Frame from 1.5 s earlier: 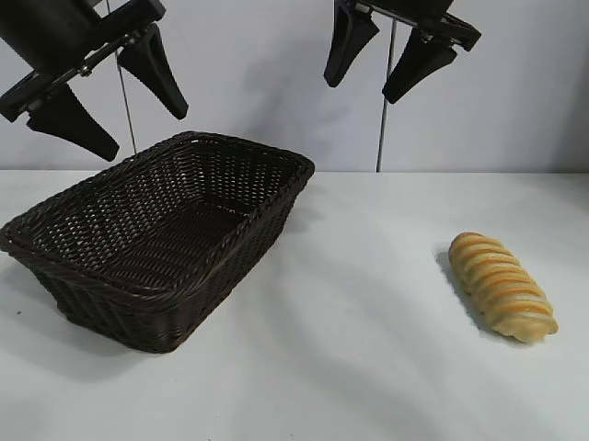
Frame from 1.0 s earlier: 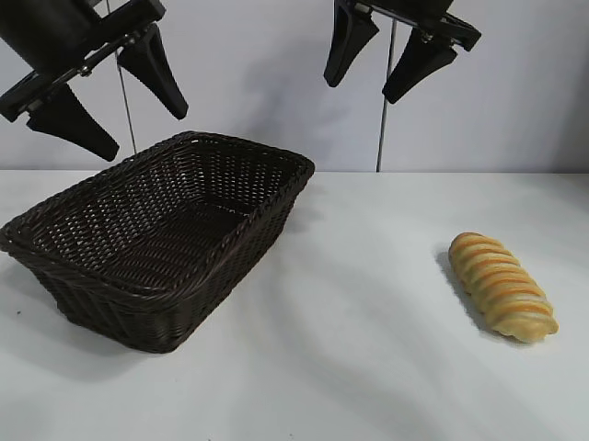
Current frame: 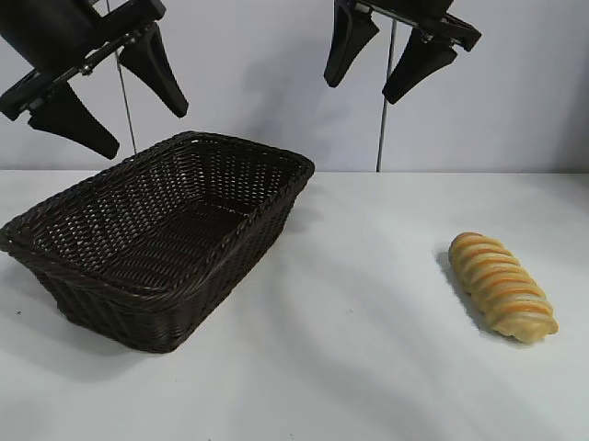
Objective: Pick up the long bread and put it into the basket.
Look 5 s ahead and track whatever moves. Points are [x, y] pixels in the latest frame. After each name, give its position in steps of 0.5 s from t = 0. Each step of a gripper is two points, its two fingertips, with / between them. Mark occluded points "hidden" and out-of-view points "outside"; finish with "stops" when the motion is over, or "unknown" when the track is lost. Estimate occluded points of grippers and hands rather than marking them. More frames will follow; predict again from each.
dark wicker basket: [158, 239] [158, 239] [158, 239] [158, 239] [158, 239] [158, 239] [158, 239] [158, 239] [169, 236] [195, 230] [214, 222]
left gripper: [114, 154]/[183, 114] [66, 182]/[145, 138] [19, 210]/[108, 162] [10, 249]/[96, 186] [14, 275]/[91, 198] [15, 290]/[88, 210] [29, 305]/[93, 231] [51, 323]/[100, 263] [71, 312]/[89, 282] [90, 294]/[96, 276] [99, 276]/[107, 264]

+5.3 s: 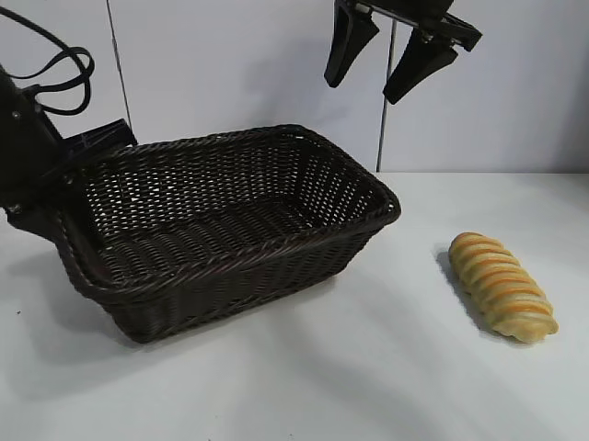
dark wicker basket: [222, 231] [252, 237] [247, 246] [243, 255] stops
left gripper: [96, 277]/[108, 274] [127, 231]/[140, 226] [127, 240]/[140, 236] [127, 247]/[140, 243] [103, 226]/[151, 214] [81, 165]/[147, 147] [92, 133]/[158, 100] [111, 144]/[175, 102] [113, 150]/[177, 107] stops
right gripper: [331, 85]/[389, 101] [331, 85]/[389, 101] [331, 85]/[389, 101] [331, 85]/[389, 101] [331, 85]/[389, 101] [331, 85]/[389, 101] [331, 85]/[389, 101] [331, 85]/[389, 101] [353, 88]/[411, 100] [391, 93]/[451, 98] [429, 99]/[490, 96]

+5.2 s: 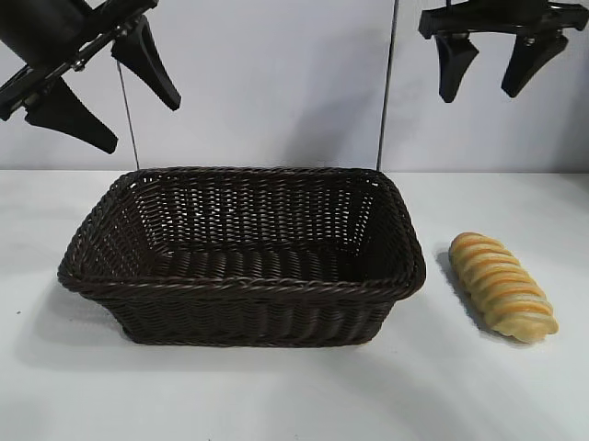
long striped bread: [502, 287] [502, 287] [502, 287] [502, 287] [501, 287] [501, 287] [503, 285] [515, 272] [517, 186] [452, 170] [381, 160]
right gripper: [447, 101]/[509, 96] [448, 105]/[512, 105] [469, 216]/[537, 214] [476, 247]/[543, 245] [478, 259]/[534, 256] [480, 271]/[524, 267] [483, 278]/[517, 273] [495, 265]/[530, 259] [496, 181]/[532, 176] [431, 165]/[466, 160] [361, 156]/[395, 152]

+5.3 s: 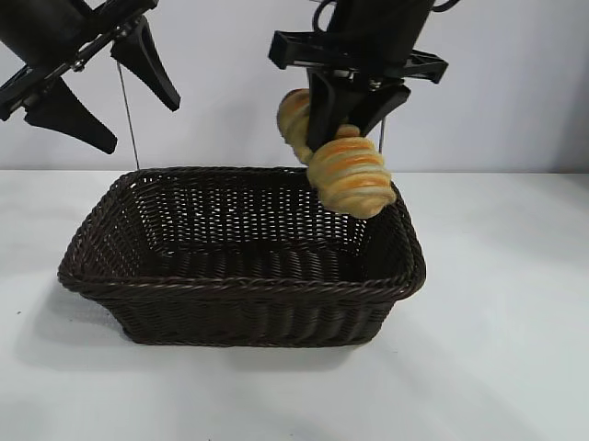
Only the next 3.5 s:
long striped bread: [336, 154] [288, 198] [283, 214] [265, 258] stops
right gripper: [316, 151]/[350, 146] [270, 195]/[302, 186] [265, 202]/[303, 195] [250, 196]/[316, 190] [260, 149]/[325, 146] [300, 138]/[364, 139] [341, 128]/[403, 132] [364, 122]/[425, 128]

